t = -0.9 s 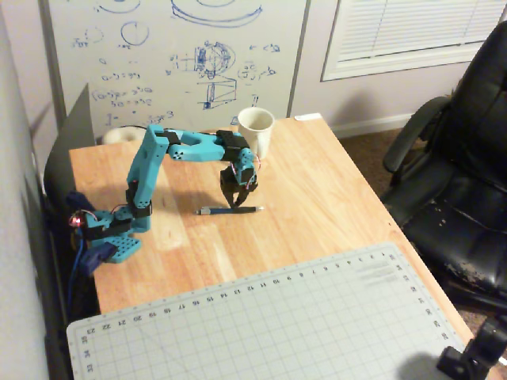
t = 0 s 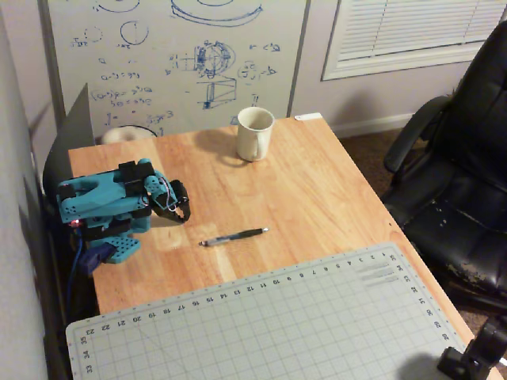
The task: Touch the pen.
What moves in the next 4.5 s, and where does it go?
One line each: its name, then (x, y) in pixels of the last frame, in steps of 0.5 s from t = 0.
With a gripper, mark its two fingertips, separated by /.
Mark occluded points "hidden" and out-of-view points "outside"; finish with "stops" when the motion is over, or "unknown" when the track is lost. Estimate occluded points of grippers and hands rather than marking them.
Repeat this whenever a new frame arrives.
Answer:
black robot gripper: (184, 222)/(188, 219) (196, 209)/(200, 206) (209, 196)/(212, 193) (258, 218)/(262, 216) (253, 230)/(257, 228) (255, 229)/(259, 227) (255, 226)/(259, 224) (251, 230)/(255, 228) (249, 233)/(254, 230) (248, 234)/(253, 232)

